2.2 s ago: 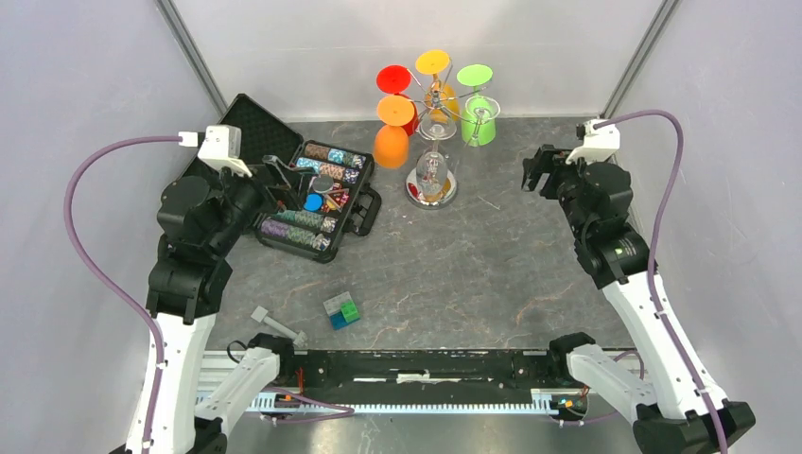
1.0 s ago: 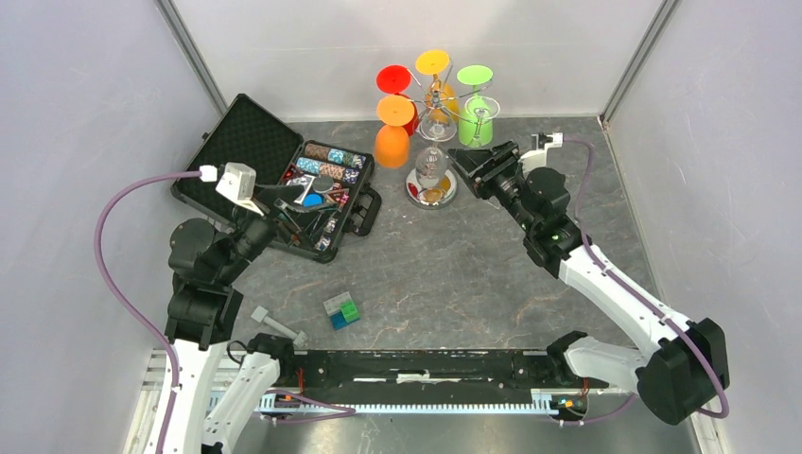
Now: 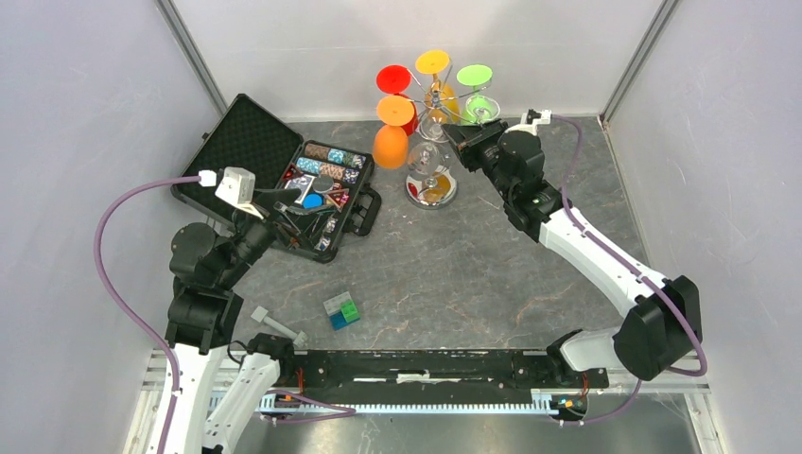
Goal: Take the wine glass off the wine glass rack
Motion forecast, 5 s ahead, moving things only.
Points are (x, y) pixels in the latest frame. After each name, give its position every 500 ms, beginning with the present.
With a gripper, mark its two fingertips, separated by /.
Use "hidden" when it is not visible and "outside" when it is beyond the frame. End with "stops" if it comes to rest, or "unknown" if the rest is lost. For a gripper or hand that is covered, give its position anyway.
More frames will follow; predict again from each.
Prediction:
clear wine glass: (427, 151) (432, 152) (433, 156) (442, 151) (438, 153) (432, 153) (428, 150) (436, 152) (449, 158) (451, 188) (450, 213)
robot's left gripper: (302, 188)/(333, 202) (300, 189)/(332, 202) (301, 190)/(333, 204) (301, 191)/(332, 204) (300, 191)/(332, 204) (300, 191)/(332, 204) (300, 191)/(332, 204) (299, 190)/(331, 203) (300, 191)/(332, 203) (327, 188)/(351, 207) (421, 219)/(434, 250)
robot's right gripper: (446, 127)/(446, 127) (450, 127)/(450, 127) (452, 124)/(453, 127) (452, 120)/(452, 120) (447, 125)/(447, 125) (439, 123)/(439, 123) (435, 116)/(435, 116) (448, 110)/(448, 110) (467, 117)/(467, 117) (468, 157)/(468, 157) (466, 196)/(466, 196)

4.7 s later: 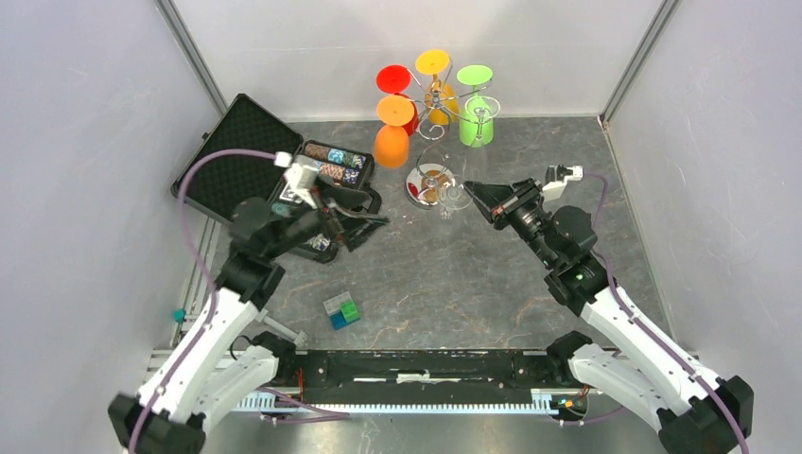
clear wine glass: (447, 209) (453, 217) (453, 217) (452, 215) (451, 210) (422, 188) (405, 176) (402, 173) stops
robot's left gripper: (371, 195)/(389, 218) (437, 214)/(447, 247) (463, 213)/(466, 230) (466, 219)/(467, 226) (466, 211)/(466, 211) (425, 158)/(425, 158) (389, 134)/(389, 134) (387, 134)/(387, 134) (383, 133)/(383, 133) (383, 137)/(383, 137) (378, 141)/(378, 141)
robot's right gripper: (466, 182)/(466, 182) (469, 199)/(469, 199) (466, 202)/(466, 202) (468, 197)/(468, 197) (475, 186)/(467, 202) (480, 204)/(478, 206) (441, 220)/(439, 211) (438, 203)/(437, 198) (432, 197)/(429, 195) (423, 191)/(421, 191) (419, 188)/(419, 188)

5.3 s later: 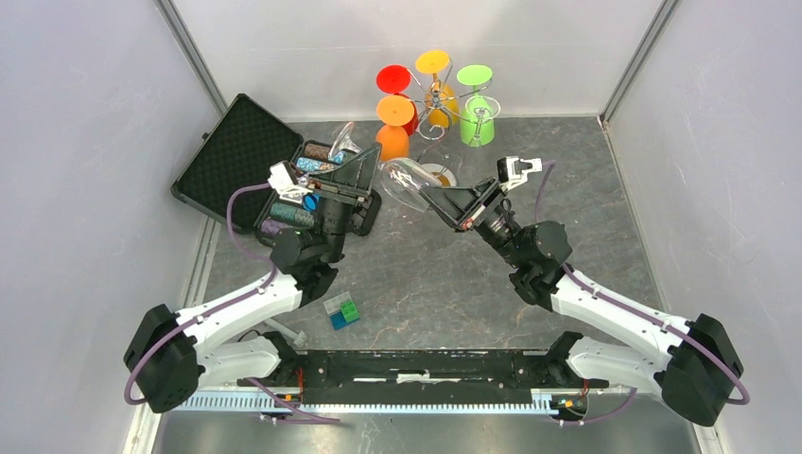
clear wine glass: (396, 174) (409, 185) (438, 210) (494, 213) (536, 201) (539, 197) (529, 192) (530, 184) stops
robot's left gripper: (378, 142)/(378, 142) (365, 163)/(377, 161) (348, 205)/(372, 227) (350, 225)/(374, 253) (354, 234)/(375, 266) (347, 236)/(369, 268) (347, 233)/(372, 261) (346, 230)/(374, 255) (353, 212)/(383, 232) (363, 153)/(395, 148) (371, 110)/(389, 98)
robot's right gripper: (421, 187)/(421, 187) (429, 191)/(429, 191) (445, 224)/(445, 224) (494, 216)/(494, 216) (535, 194)/(535, 194) (536, 198)/(536, 198) (530, 190)/(530, 190) (523, 171)/(535, 169) (519, 156)/(541, 153) (490, 187)/(504, 186) (488, 201)/(500, 198)

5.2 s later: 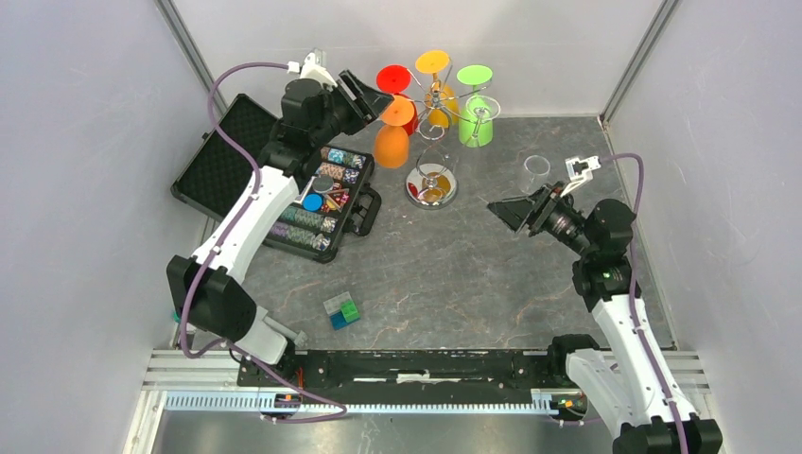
orange wine glass: (392, 134) (392, 136) (391, 136) (391, 134) (391, 132) (391, 130) (389, 129) (387, 128) (382, 119) (385, 112) (398, 115)
robot's left gripper: (376, 108)/(392, 98) (388, 111)/(389, 110) (385, 113)/(386, 113) (376, 111)/(384, 103) (382, 116)/(382, 116) (381, 118)/(383, 116) (386, 123)/(391, 117) (391, 121)/(391, 121) (386, 113)/(386, 113) (391, 105)/(391, 105) (401, 113)/(401, 113)
robot's right gripper: (489, 204)/(501, 201) (494, 203)/(506, 201) (498, 202)/(511, 201) (503, 199)/(517, 200) (510, 201)/(524, 202) (513, 202)/(527, 204) stops

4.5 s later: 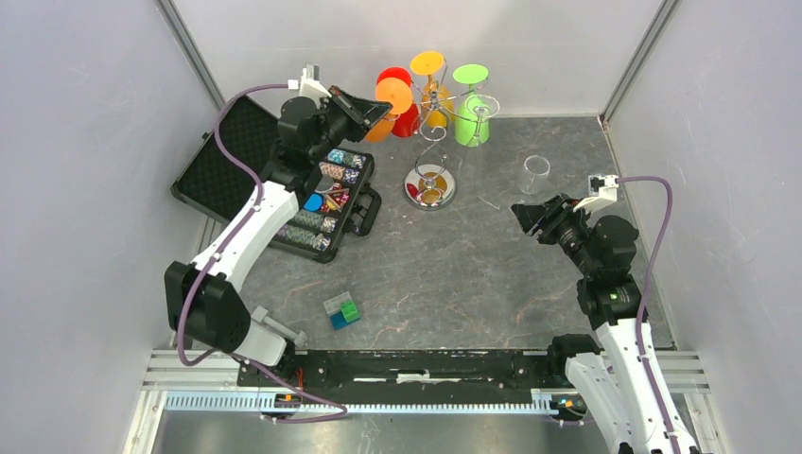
orange wine glass: (385, 112) (398, 115) (412, 141) (427, 167) (453, 187) (470, 191) (489, 195) (517, 177) (598, 97) (608, 130) (598, 180)
robot's left gripper: (391, 105)/(391, 105) (401, 113)/(401, 113) (391, 129)/(391, 129) (390, 148)/(390, 148) (426, 183)/(426, 183) (423, 185)/(423, 185) (429, 193)/(429, 193) (441, 200)/(410, 187) (400, 185)/(402, 176) (367, 214)/(391, 210) (352, 212)/(379, 212)
robot's right gripper: (514, 205)/(527, 207) (511, 205)/(528, 208) (501, 208)/(522, 211) (492, 214)/(505, 211) (492, 224)/(490, 209) (508, 231)/(501, 215) (516, 217)/(512, 210) (524, 201)/(524, 201) (602, 105)/(602, 105) (589, 138)/(589, 138) (587, 176)/(587, 176)

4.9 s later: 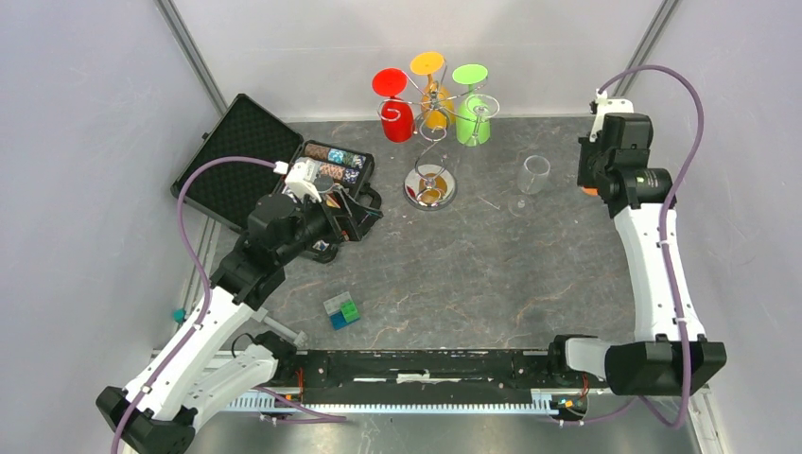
orange wine glass: (601, 178) (579, 192) (576, 195) (573, 198) stops
robot's left gripper: (352, 213)/(380, 212) (351, 212)/(379, 212) (351, 213)/(379, 213) (351, 215)/(379, 215) (350, 217)/(379, 217) (346, 214)/(374, 213) (343, 213)/(372, 212) (337, 210)/(367, 208) (331, 210)/(362, 207) stops
robot's right gripper: (589, 172)/(589, 172) (566, 187)/(566, 187) (564, 191)/(564, 191) (562, 191)/(565, 191) (561, 176)/(574, 177) (537, 132)/(556, 137) (493, 109)/(503, 120) (496, 89)/(504, 99) (491, 97)/(499, 107) (489, 100)/(490, 102) (489, 100)/(489, 100)

